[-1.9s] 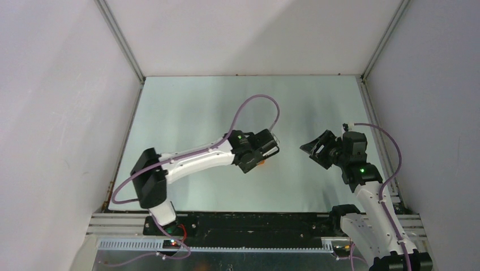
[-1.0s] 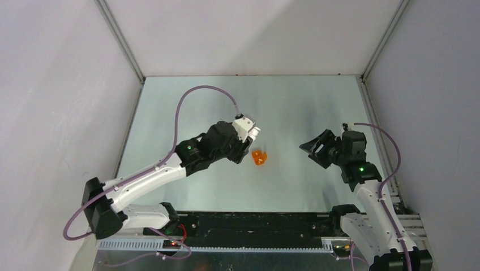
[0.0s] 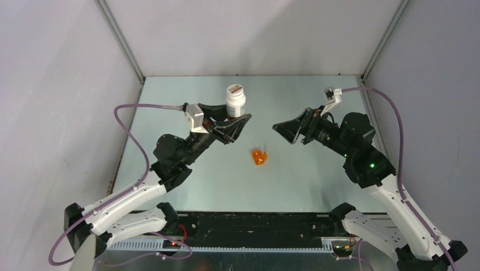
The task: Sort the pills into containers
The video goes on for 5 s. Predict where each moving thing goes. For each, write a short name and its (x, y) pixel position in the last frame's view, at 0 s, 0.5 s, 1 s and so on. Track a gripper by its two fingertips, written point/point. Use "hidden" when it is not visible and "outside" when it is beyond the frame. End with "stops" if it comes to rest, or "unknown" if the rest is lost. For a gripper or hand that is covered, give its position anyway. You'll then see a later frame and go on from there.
white pill bottle: (235, 102) (247, 114) (251, 118) (245, 122) (226, 149) (219, 157) (221, 161) stops
robot's left gripper: (240, 103)/(249, 113) (251, 116)/(258, 127) (255, 123)/(261, 134) (226, 122)/(243, 137) (190, 133)/(212, 136) (185, 134)/(206, 131) (189, 138)/(207, 132) (196, 145)/(211, 139) (203, 152)/(213, 148) (198, 157)/(206, 153) (187, 158)/(196, 154)
robot's right gripper: (274, 125)/(286, 122) (251, 126)/(264, 115) (243, 123)/(249, 117) (238, 122)/(248, 116) (223, 152)/(233, 146) (215, 158)/(223, 152) (212, 169)/(228, 156) (220, 163)/(236, 153) (231, 154)/(241, 152) (225, 151)/(235, 150) (225, 157)/(241, 148)

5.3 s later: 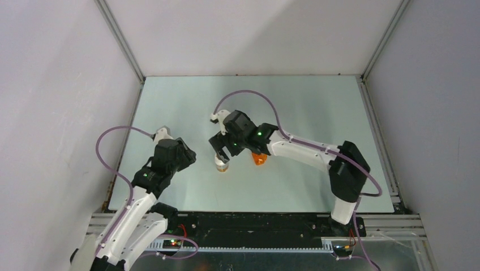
white pill bottle: (221, 162) (221, 161) (222, 155) (227, 149) stops
robot's left gripper: (184, 158)/(193, 153) (179, 158)/(189, 153) (180, 159)/(190, 154) (183, 155)/(192, 149) (182, 153)/(192, 147) (177, 150)/(188, 144) (175, 153)/(186, 148) (176, 154)/(184, 150) (176, 154)/(185, 150) (178, 153)/(187, 148) (180, 150)/(190, 145)
robot's right gripper: (219, 157)/(234, 144) (219, 170)/(228, 156) (218, 161)/(227, 154) (223, 151)/(235, 151) (219, 154)/(240, 152) (231, 156)/(242, 141) (229, 158)/(231, 143) (228, 155)/(228, 145) (225, 151)/(230, 143) (227, 145)/(237, 144) (216, 138)/(235, 139)

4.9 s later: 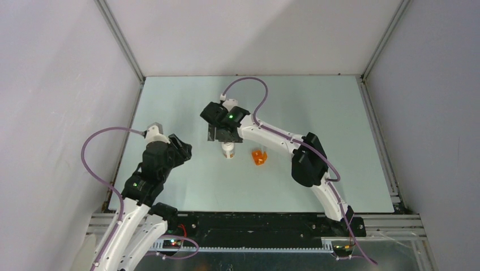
white pill bottle: (228, 149) (228, 149) (228, 149) (228, 149) (228, 149) (227, 150) (227, 149) (225, 146) (223, 143) stops
robot's left gripper: (180, 150)/(190, 145) (190, 147)/(200, 142) (212, 145)/(219, 141) (217, 145)/(223, 140) (220, 145)/(226, 140) (221, 144)/(226, 141) (222, 144)/(224, 142) (220, 141)/(222, 139) (217, 138)/(219, 136) stops
robot's right gripper: (216, 138)/(235, 139) (230, 135)/(243, 135) (228, 136)/(235, 136) (230, 139)/(235, 139) (230, 142)/(234, 142) (228, 143)/(233, 144) (228, 143)/(231, 145) (226, 142)/(228, 143) (223, 138)/(225, 139) stops

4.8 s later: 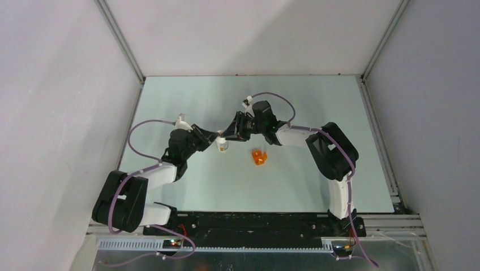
robot's right gripper: (221, 136)/(225, 139) (221, 142)/(222, 143) (222, 149)/(229, 153) (223, 140)/(230, 144) (225, 139)/(230, 143) (227, 136)/(230, 139) (230, 132)/(233, 136) (229, 133)/(233, 136) (230, 138)/(235, 141) (229, 138)/(233, 142) (229, 139)/(230, 141)

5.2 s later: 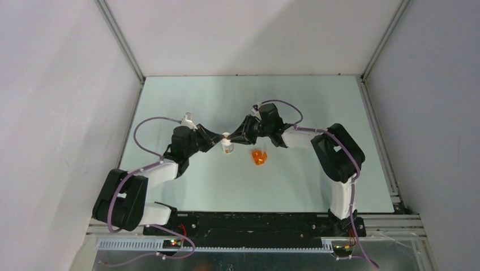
orange pill box: (259, 157) (259, 157) (259, 157) (259, 157) (259, 157) (259, 157) (259, 157) (253, 154) (243, 149) stops
robot's left gripper: (222, 139)/(223, 137) (220, 136)/(222, 135) (205, 137)/(218, 130) (201, 142)/(215, 135) (204, 151)/(218, 144) (205, 151)/(218, 145) (205, 151)/(218, 145) (212, 151)/(223, 145) (231, 147)/(239, 142) (237, 143)/(241, 139) (239, 142)/(241, 140)
robot's right gripper: (229, 139)/(230, 141) (227, 136)/(229, 138) (237, 120)/(246, 125) (269, 150)/(280, 151) (258, 163)/(273, 159) (253, 163)/(266, 157) (257, 161)/(265, 158) (253, 159)/(260, 155) (243, 155)/(250, 150) (241, 153)/(248, 149) (240, 151)/(248, 148)

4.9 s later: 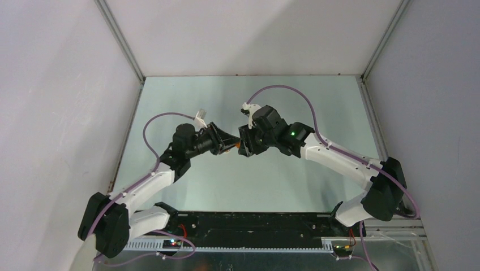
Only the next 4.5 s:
orange pill box: (242, 147) (244, 147) (242, 145) (241, 137) (240, 131) (240, 125) stops
robot's left gripper: (239, 142)/(241, 140) (240, 142)/(241, 140) (237, 140)/(239, 138) (236, 132)/(237, 130) (236, 127)/(237, 124) (237, 123)/(237, 121) (236, 122)/(236, 119) stops
robot's right gripper: (240, 151)/(248, 148) (236, 149)/(251, 144) (239, 140)/(257, 140) (249, 129)/(262, 133) (238, 134)/(251, 138) (237, 129)/(249, 135) (245, 119)/(251, 130) (240, 120)/(244, 129) (237, 124)/(240, 130) (236, 125)/(238, 130)

